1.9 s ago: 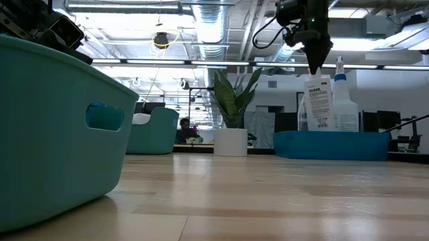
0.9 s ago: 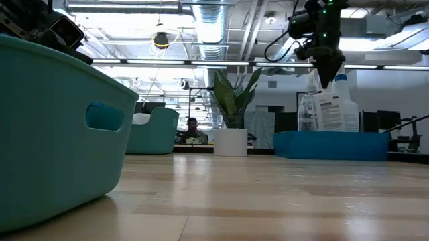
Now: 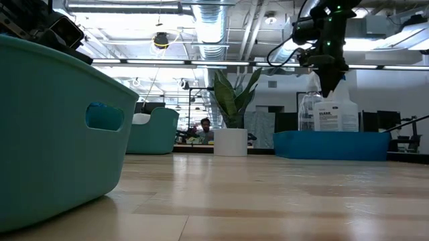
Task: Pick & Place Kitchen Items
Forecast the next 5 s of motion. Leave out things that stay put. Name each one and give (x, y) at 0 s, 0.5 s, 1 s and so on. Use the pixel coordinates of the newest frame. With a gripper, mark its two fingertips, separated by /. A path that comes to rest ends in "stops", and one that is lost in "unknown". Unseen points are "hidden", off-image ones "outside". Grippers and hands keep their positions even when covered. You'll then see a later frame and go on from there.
robot's right gripper: (324, 98)/(327, 98) (324, 98)/(331, 97) (317, 72)/(329, 74) (290, 37)/(299, 46) (236, 30)/(236, 30) (189, 24)/(189, 24) (252, 23)/(252, 23) (303, 42)/(303, 42) (322, 55)/(322, 55) (336, 58)/(336, 58) (342, 56)/(342, 56)

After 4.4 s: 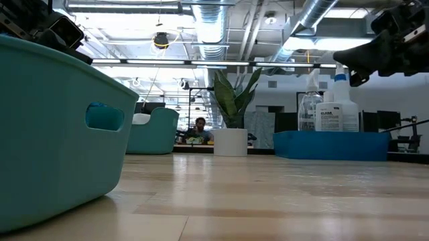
robot's right gripper: (333, 56)/(333, 56) (342, 56)/(342, 56) stops

